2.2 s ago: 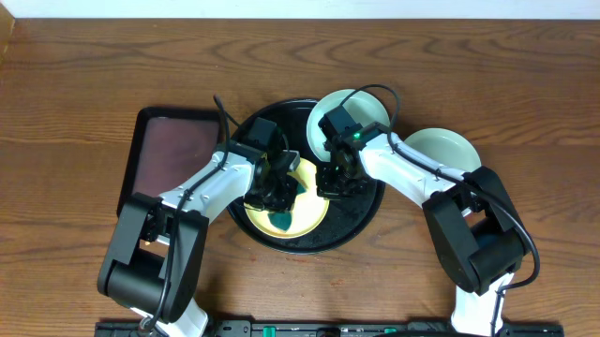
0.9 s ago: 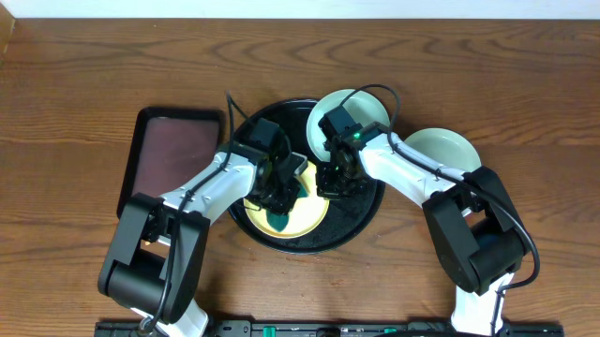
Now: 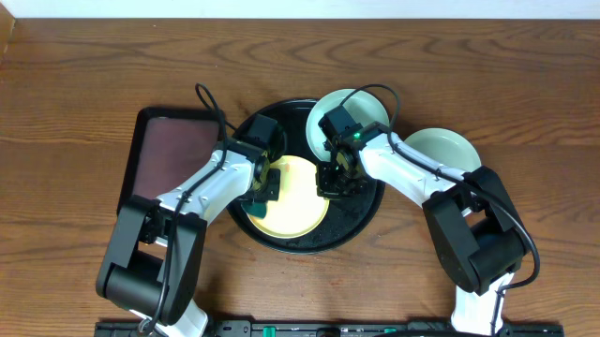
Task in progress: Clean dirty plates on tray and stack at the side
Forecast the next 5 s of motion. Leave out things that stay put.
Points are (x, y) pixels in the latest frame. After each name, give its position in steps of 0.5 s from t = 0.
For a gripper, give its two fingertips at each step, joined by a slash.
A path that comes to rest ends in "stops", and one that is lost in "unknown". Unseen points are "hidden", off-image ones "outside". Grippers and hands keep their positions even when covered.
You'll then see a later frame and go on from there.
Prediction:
yellow plate: (286, 198) (286, 198) (286, 198) (286, 197) (289, 197) (302, 188) (323, 166) (328, 159) (332, 150) (332, 168) (324, 196)
green and yellow sponge: (261, 197) (260, 187) (260, 178) (244, 169) (239, 162) stops
robot's left gripper: (259, 195)/(262, 195) (298, 202)/(301, 203) (262, 174)/(264, 174) (245, 153)/(248, 153) (240, 154)/(243, 153) stops
robot's right gripper: (327, 196)/(327, 196) (327, 196)/(327, 196) (327, 196)/(327, 196) (326, 196)/(326, 196) (325, 197)/(325, 197) (345, 175)/(345, 175) (364, 156)/(364, 156) (361, 149)/(361, 149) (361, 143)/(361, 143) (371, 159)/(371, 159) (360, 173)/(360, 173)

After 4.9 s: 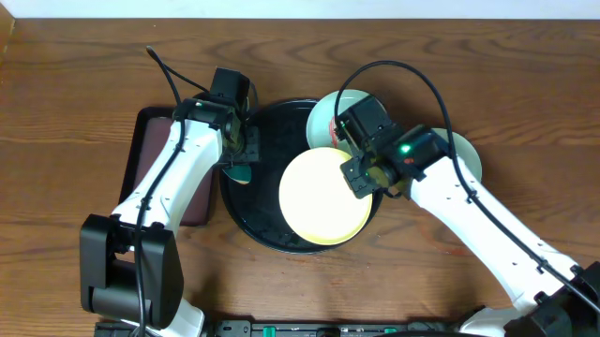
yellow plate: (325, 196) (320, 198) (389, 166) (436, 153) (442, 163) stops
mint green plate with red stain: (348, 129) (348, 129) (348, 129) (348, 129) (348, 129) (348, 129) (348, 129) (346, 130) (334, 136) (321, 147) (304, 174)
robot's right gripper: (362, 172)/(362, 172) (356, 174)/(356, 174) (415, 156)/(415, 156) (491, 161)/(491, 161) (468, 165)/(488, 173) (420, 118)/(440, 119) (382, 115)/(400, 114) (379, 121)/(385, 120) (382, 128)/(382, 128) (352, 138)/(352, 138) (342, 166)/(342, 166)

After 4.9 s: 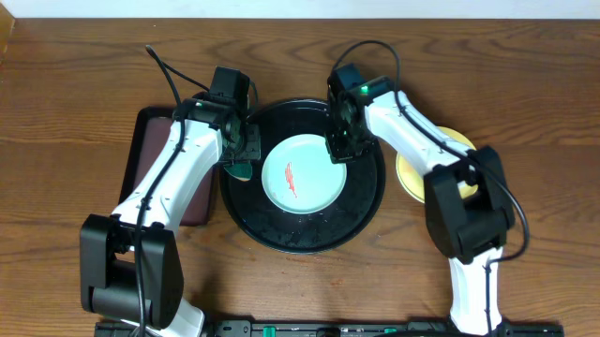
green and yellow sponge: (240, 160) (266, 158) (285, 175) (301, 175) (295, 178) (294, 169) (303, 167) (300, 168) (294, 179) stops
robot's left gripper: (240, 150)/(243, 150) (271, 151)/(274, 151) (289, 173)/(291, 173) (312, 174)/(315, 173) (291, 174)/(293, 173) (293, 157)/(296, 156) (308, 175)/(310, 174) (286, 149)/(288, 149) (291, 186)/(293, 186) (297, 170)/(300, 170) (295, 184)/(297, 183)

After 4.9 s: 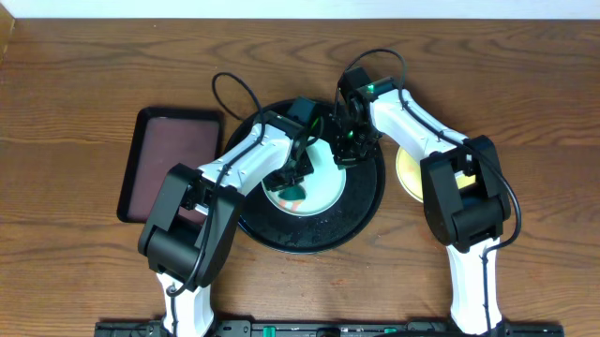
green and yellow sponge: (292, 182) (290, 176) (293, 177) (299, 174) (295, 167) (295, 176) (302, 175) (299, 182) (297, 180) (299, 164) (303, 176)
robot's left gripper: (289, 182)/(292, 181) (305, 183)/(307, 181) (276, 171)/(278, 170) (314, 178)/(317, 178) (284, 161)/(287, 161) (300, 179)/(303, 180) (303, 155)/(306, 156) (288, 182)/(290, 181) (287, 175)/(289, 174) (276, 162)/(279, 160) (298, 171)/(301, 170)

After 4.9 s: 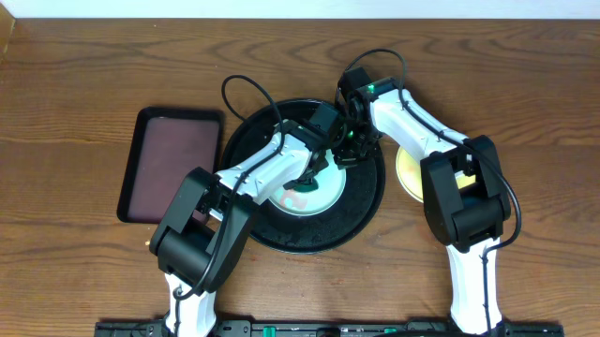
green and yellow sponge: (303, 174) (302, 183) (298, 186) (294, 186) (305, 185) (297, 189) (292, 193) (292, 194) (291, 193) (287, 185) (295, 186)
robot's left gripper: (299, 172)/(302, 171) (294, 179)/(296, 177) (318, 194)/(320, 192) (297, 188)/(299, 186) (312, 188)/(314, 186) (297, 183)/(299, 181) (307, 199)/(309, 197) (296, 177)/(298, 176) (304, 200)/(306, 198) (296, 172)/(299, 171) (300, 194)/(302, 193)

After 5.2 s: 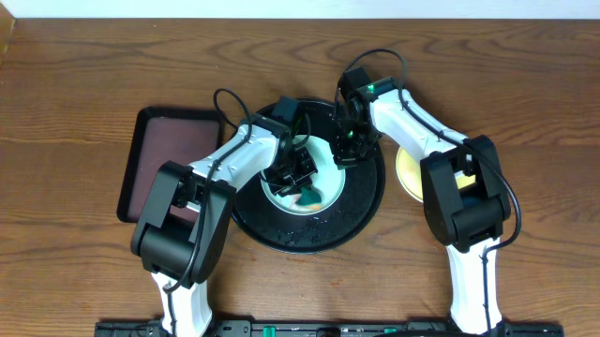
mint green plate with red stain: (303, 175) (303, 175) (303, 175) (303, 175) (303, 175) (303, 175) (303, 175) (303, 175) (308, 170) (336, 137) (335, 134)
green and yellow sponge: (301, 189) (288, 179) (304, 189) (276, 166) (234, 162) (214, 167) (193, 171) (181, 174) stops
robot's left gripper: (309, 187)/(311, 186) (289, 184)/(292, 182) (312, 186)/(314, 185) (280, 167)/(282, 165) (226, 149)/(229, 147) (176, 156)/(179, 155) (159, 167)/(190, 164) (160, 146)/(194, 139) (167, 133)/(202, 125) stops
robot's right gripper: (341, 166)/(341, 166) (340, 166)/(340, 166) (340, 166)/(340, 166) (340, 166)/(340, 166) (340, 166)/(340, 166) (340, 166)/(340, 166) (337, 167)/(342, 166) (340, 166)/(340, 166) (343, 164)/(343, 164) (374, 123)/(374, 123) (358, 128)/(358, 128)

